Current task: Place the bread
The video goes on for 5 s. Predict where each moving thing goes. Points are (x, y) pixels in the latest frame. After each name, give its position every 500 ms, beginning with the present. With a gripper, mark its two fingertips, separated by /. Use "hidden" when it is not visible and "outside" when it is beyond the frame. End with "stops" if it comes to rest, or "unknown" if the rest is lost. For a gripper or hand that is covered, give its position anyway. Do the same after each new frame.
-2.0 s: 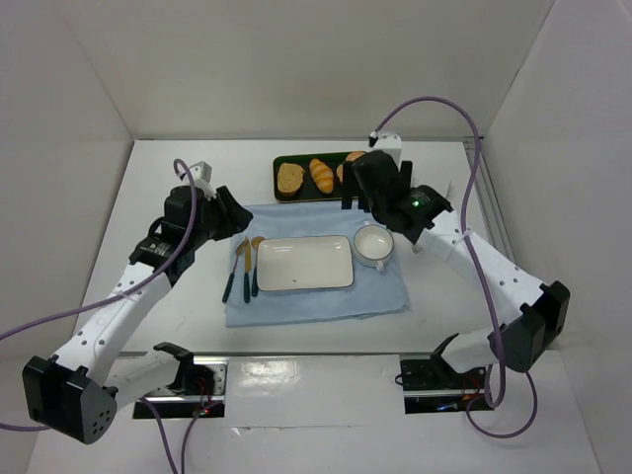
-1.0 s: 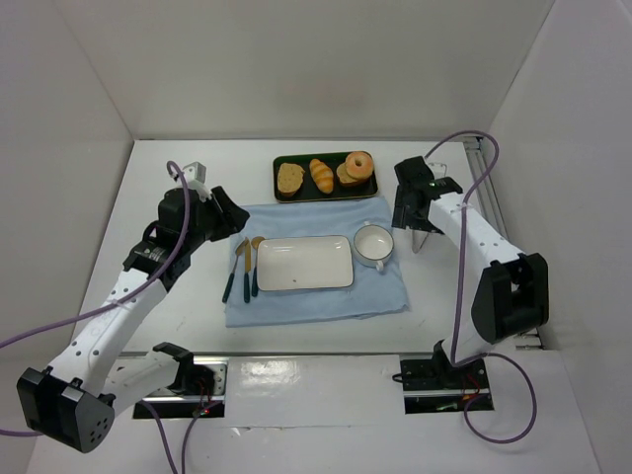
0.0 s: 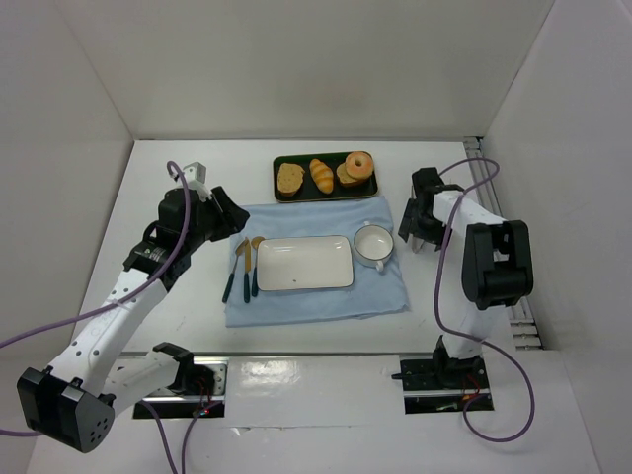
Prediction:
metal tongs: (426, 213) (426, 213) (425, 211) (424, 209) (426, 145) (354, 150) (331, 176) (329, 184) (336, 185) stops
robot's right gripper: (409, 240)/(437, 249) (412, 223)/(437, 231) (412, 218)/(432, 226) (415, 217)/(429, 223) (421, 152)/(436, 159) (352, 157)/(369, 158) (330, 182)/(346, 181) (330, 191)/(345, 188) (335, 188)/(351, 185) (341, 196)/(357, 193) (340, 196)/(358, 193)

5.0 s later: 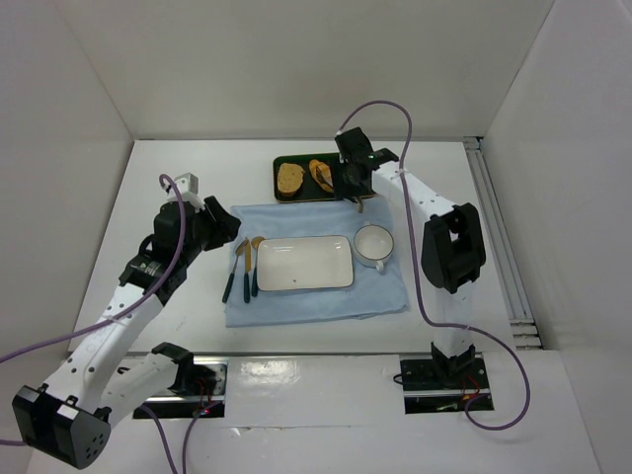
metal tongs: (340, 188) (339, 192) (340, 194) (340, 191) (341, 183) (342, 183) (338, 202) (329, 260) (335, 277) stops
striped croissant: (322, 175) (321, 175) (321, 175) (323, 175) (324, 175) (324, 177) (314, 191) (302, 249) (310, 260) (313, 251) (310, 249)
robot's right gripper: (340, 196)/(358, 193) (339, 204)/(356, 201) (342, 206)/(354, 203) (342, 203)/(354, 201) (342, 189)/(353, 187) (342, 190)/(354, 188) (340, 203)/(353, 201) (329, 283)/(342, 278) (336, 283)/(349, 279) (333, 286)/(345, 281) (331, 286)/(343, 281)

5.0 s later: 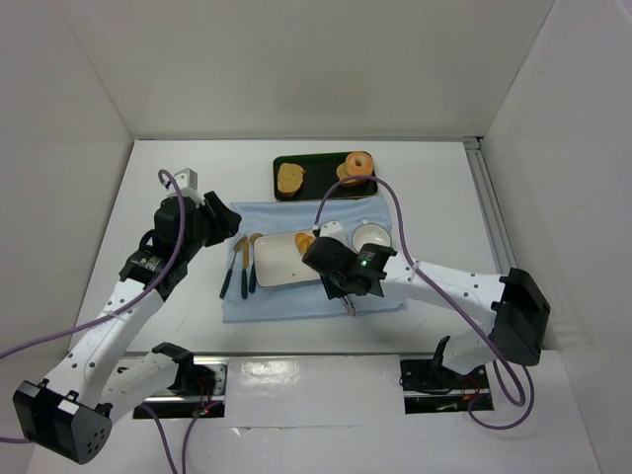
metal tongs: (331, 278) (323, 266) (319, 263) (331, 246) (405, 174) (422, 179) (418, 208) (417, 229) (421, 237) (427, 223) (426, 216)
robot's right gripper: (331, 286)/(343, 281) (321, 272)/(337, 266) (319, 273)/(339, 265) (322, 260)/(344, 252) (402, 184)/(424, 187) (411, 198)/(431, 201) (406, 209)/(425, 212) (409, 241)/(428, 243) (413, 245)/(432, 247) (418, 229)/(437, 233) (411, 226)/(436, 231)

